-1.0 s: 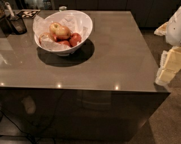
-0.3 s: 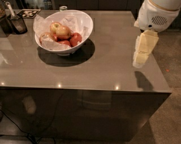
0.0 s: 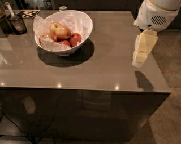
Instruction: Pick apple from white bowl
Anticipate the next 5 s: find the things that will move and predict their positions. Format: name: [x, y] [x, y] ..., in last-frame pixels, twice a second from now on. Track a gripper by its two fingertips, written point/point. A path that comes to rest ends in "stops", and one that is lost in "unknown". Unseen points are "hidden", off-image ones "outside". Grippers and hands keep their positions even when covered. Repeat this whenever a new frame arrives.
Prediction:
robot gripper: [137, 65]/[137, 49] [128, 60]/[129, 44] [104, 46]/[105, 31] [99, 42]/[101, 28] [89, 36]/[91, 23] [78, 31]/[81, 18] [73, 30]/[76, 18] [64, 32]/[67, 19] [56, 33]/[59, 21] [56, 35]/[60, 23] [57, 37]/[60, 25]

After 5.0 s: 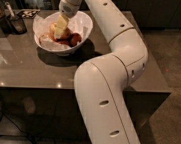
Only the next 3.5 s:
red-yellow apple: [63, 33] [63, 33] [63, 33] [63, 32] [63, 32] [63, 28] [59, 20] [57, 14]
robot gripper: [57, 37]/[60, 25] [58, 39]/[62, 27] [59, 39]/[62, 28] [59, 38]/[62, 31] [59, 37]/[62, 30] [58, 34]/[61, 27] [54, 26]/[58, 19] [53, 21]/[56, 14]

